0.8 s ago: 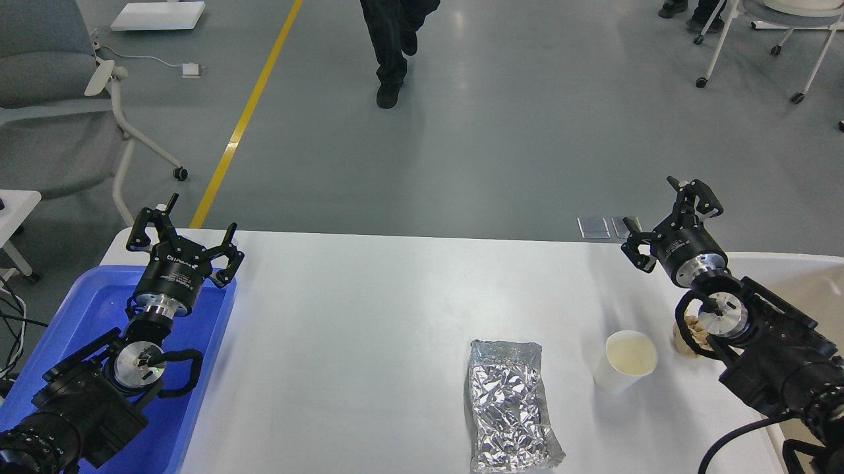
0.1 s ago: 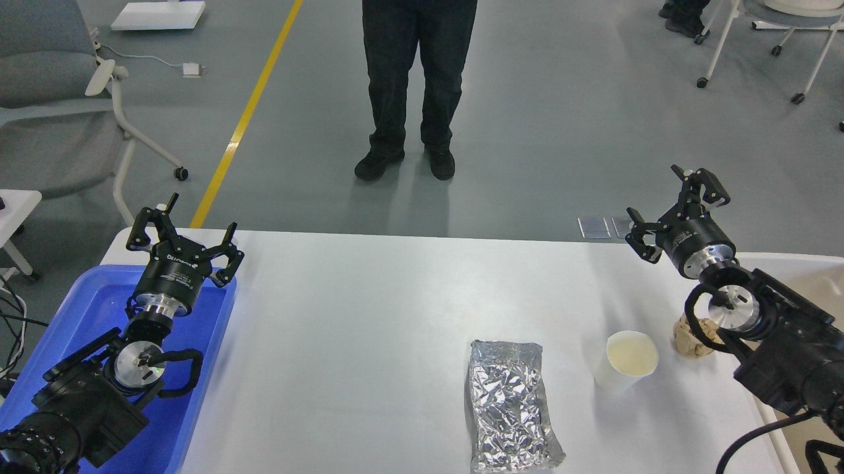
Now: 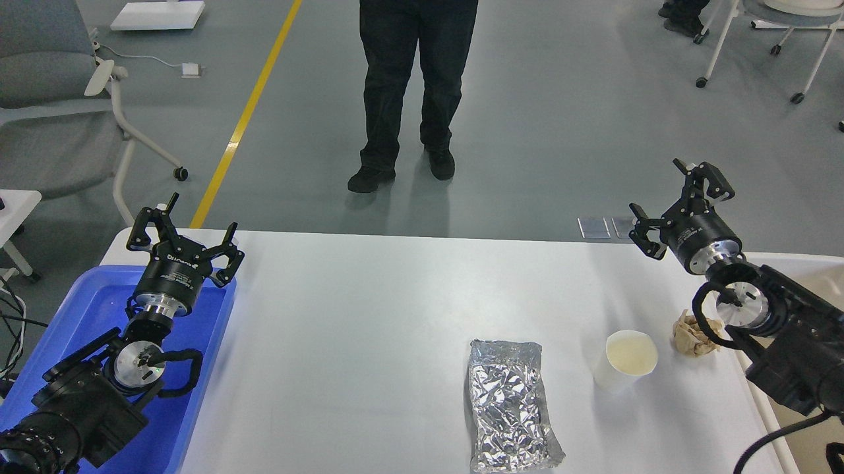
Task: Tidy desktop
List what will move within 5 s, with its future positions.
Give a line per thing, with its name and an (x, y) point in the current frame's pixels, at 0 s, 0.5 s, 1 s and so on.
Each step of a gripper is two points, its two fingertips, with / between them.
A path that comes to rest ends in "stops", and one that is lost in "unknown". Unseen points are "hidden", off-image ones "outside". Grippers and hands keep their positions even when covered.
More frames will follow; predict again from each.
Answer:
robot's right gripper: (686, 159)/(644, 198) (724, 143)/(688, 194) (703, 197)/(700, 246) (674, 287)/(706, 303) (629, 306)/(665, 310) (610, 315)/(646, 313) (622, 326)/(661, 321) (618, 332)/(654, 327) (616, 340)/(647, 335) (627, 340)/(632, 339) (629, 342)/(629, 342)

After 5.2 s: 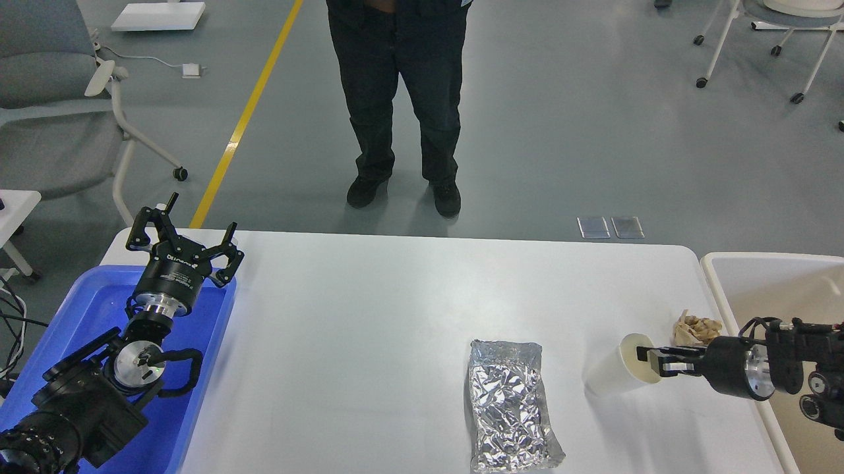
white paper cup: (624, 365) (659, 333) (697, 317) (812, 222) hidden hidden hidden hidden hidden hidden hidden
robot's right gripper: (630, 342)/(630, 342) (659, 312)/(659, 312) (713, 286)/(713, 286) (843, 199)/(843, 199) outside outside outside outside outside outside outside

